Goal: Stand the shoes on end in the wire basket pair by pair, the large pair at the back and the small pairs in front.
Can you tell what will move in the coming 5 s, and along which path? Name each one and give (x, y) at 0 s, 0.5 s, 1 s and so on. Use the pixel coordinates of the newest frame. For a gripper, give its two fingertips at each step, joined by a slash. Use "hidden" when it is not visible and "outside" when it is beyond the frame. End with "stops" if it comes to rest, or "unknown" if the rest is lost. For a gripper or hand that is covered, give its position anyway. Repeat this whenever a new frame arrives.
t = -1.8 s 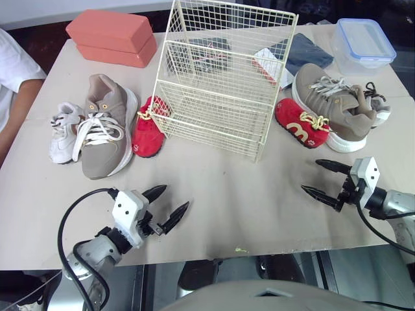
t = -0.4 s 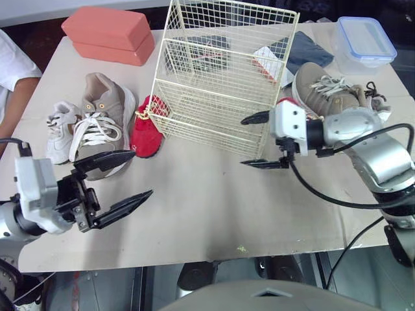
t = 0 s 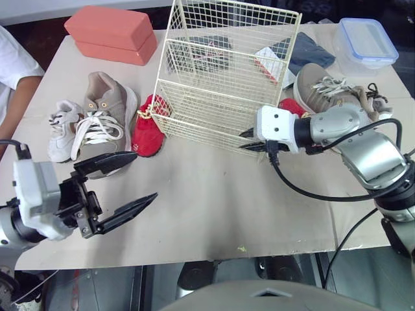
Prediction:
cream wire basket: (224, 77) (210, 76) (213, 73) (209, 73) stops
large taupe sneaker: (333, 107) (333, 107) (333, 107) (333, 107) (333, 107) (331, 106) (351, 62) (322, 38) (249, 48) (199, 68) (215, 126)
left gripper: (137, 155)/(158, 193) (139, 145)/(160, 184) (141, 144)/(162, 183) (166, 129)/(184, 173) (183, 120)/(199, 168) (185, 123)/(199, 170) (178, 121)/(191, 168) (161, 114)/(170, 163) (139, 105)/(143, 158) (117, 101)/(117, 158) (108, 97)/(111, 149)
right gripper: (239, 135)/(239, 147) (247, 132)/(246, 138) (259, 104)/(257, 141) (334, 108)/(316, 134) (377, 113)/(349, 128) (368, 118)/(350, 124) (381, 83)/(374, 89) (371, 64)/(369, 73) (335, 71)/(337, 85) (306, 83)/(309, 100) (294, 111)/(299, 124)

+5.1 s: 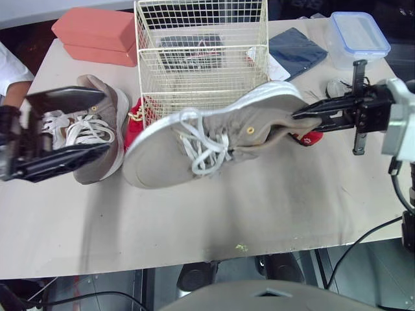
large taupe sneaker: (217, 137) (213, 148) (211, 144) (212, 138) (215, 111) (218, 73) (224, 74) (226, 73) (227, 53) (240, 18) (236, 5)
left gripper: (106, 95)/(110, 146) (182, 121)/(185, 161) (189, 130)/(193, 158) (192, 133)/(197, 151) (188, 116)/(196, 132) (188, 88)/(198, 102) (193, 90)/(203, 104) (193, 90)/(203, 104) (177, 70)/(195, 100) (153, 54)/(178, 88) (138, 47)/(168, 78)
right gripper: (291, 116)/(297, 128) (271, 121)/(267, 126) (265, 118)/(261, 123) (269, 95)/(262, 113) (300, 23)/(280, 87) (300, 39)/(280, 70) (272, 48)/(253, 66) (260, 50)/(249, 58) (264, 10)/(256, 13) outside outside

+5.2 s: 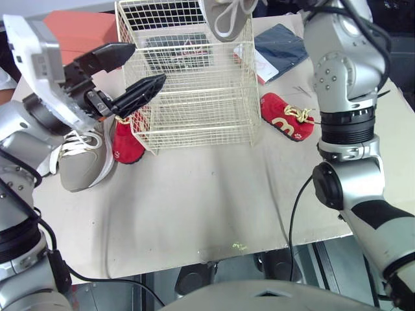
large taupe sneaker: (228, 6) (229, 25) (230, 36) (230, 36) (232, 36) (234, 37) stops
large taupe sneaker: (97, 128) (97, 128) (97, 128) (97, 128) (97, 128) (97, 128) (97, 128) (98, 128) (99, 128) (82, 110) (36, 58)
left gripper: (136, 47)/(166, 76) (136, 50)/(166, 79) (136, 56)/(166, 83) (137, 64)/(167, 91) (115, 81)/(136, 100) (87, 100)/(98, 109) (67, 116)/(70, 119) (79, 124)/(81, 126) (90, 131)/(93, 133) (87, 132)/(89, 134) outside
right gripper: outside outside (255, 10)/(246, 21) (269, 2)/(249, 18) (259, 25)/(243, 55) (243, 57)/(235, 102) (229, 82)/(228, 140) (226, 85)/(224, 143) (222, 87)/(220, 146) (223, 81)/(219, 140) (224, 69)/(219, 128)

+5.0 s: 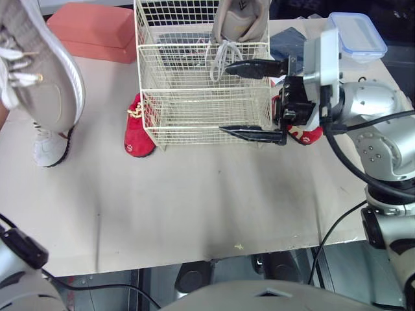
large taupe sneaker: (36, 58) (143, 3) (172, 13) (173, 23) (173, 32) (174, 36) stops
small red shoe: (298, 120) (298, 120) (298, 120) (298, 120) (298, 120) (298, 120) (298, 120) (298, 120) (296, 120) (304, 46) (249, 85)
left gripper: outside outside (133, 0)/(143, 0) (144, 8)/(157, 14) (131, 5)/(164, 16) (136, 23)/(173, 41) (160, 62)/(185, 92) (185, 101)/(196, 142) (191, 114)/(199, 158) (184, 110)/(191, 152) (175, 93)/(182, 138)
right gripper: (224, 69)/(219, 128) (259, 11)/(232, 66) (267, 10)/(239, 61) (277, 4)/(245, 49) (280, 0)/(248, 43) (289, 27)/(259, 63) (304, 71)/(279, 98) (319, 116)/(298, 134) (317, 128)/(308, 136) (338, 65)/(331, 72) (292, 90)/(292, 100)

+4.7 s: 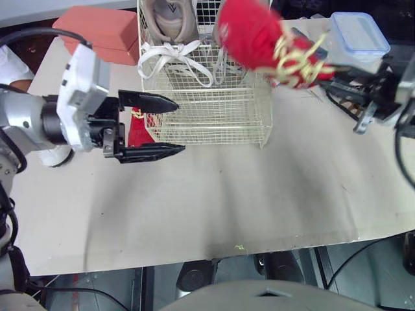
small red shoe: (271, 45) (235, 112) (219, 112) (222, 78) (227, 50) (236, 49) (240, 58) (244, 68) (248, 77) (249, 81) (249, 81)
left gripper: (179, 106)/(185, 147) (173, 84)/(180, 132) (203, 92)/(214, 129) (196, 69)/(211, 92) (193, 52)/(212, 63) (200, 57)/(218, 67) (189, 64)/(208, 82) (178, 70)/(197, 98) (170, 76)/(190, 111) (158, 72)/(180, 105) (127, 79)/(151, 99)
right gripper: (319, 67)/(313, 79) (274, 106)/(278, 113) (259, 106)/(263, 110) (278, 83)/(267, 110) (289, 60)/(266, 100) (272, 44)/(250, 60) (269, 51)/(252, 64) (267, 58)/(255, 68) (265, 65)/(258, 74) (276, 65)/(261, 83) (275, 64)/(253, 102)

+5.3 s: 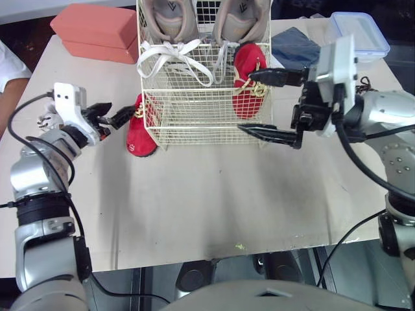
small red shoe: (142, 127) (132, 89) (123, 50) (113, 12) (139, 19) (164, 27) (169, 34) (195, 39) (189, 40) (187, 38) (191, 33)
left gripper: (112, 104)/(136, 108) (95, 69)/(116, 72) (78, 35)/(97, 36) (62, 0)/(78, 0) (95, 4)/(111, 5) (129, 8)/(144, 10) (139, 23)/(152, 29) (176, 19)/(187, 37) (167, 21)/(179, 39) (165, 20)/(177, 37) (172, 14)/(183, 31)
right gripper: (248, 76)/(237, 126) (246, 59)/(230, 105) (244, 43)/(223, 83) (243, 27)/(216, 62) (250, 23)/(222, 54) (257, 19)/(228, 47) (259, 21)/(229, 49) (260, 19)/(230, 47) (262, 21)/(231, 47) stops

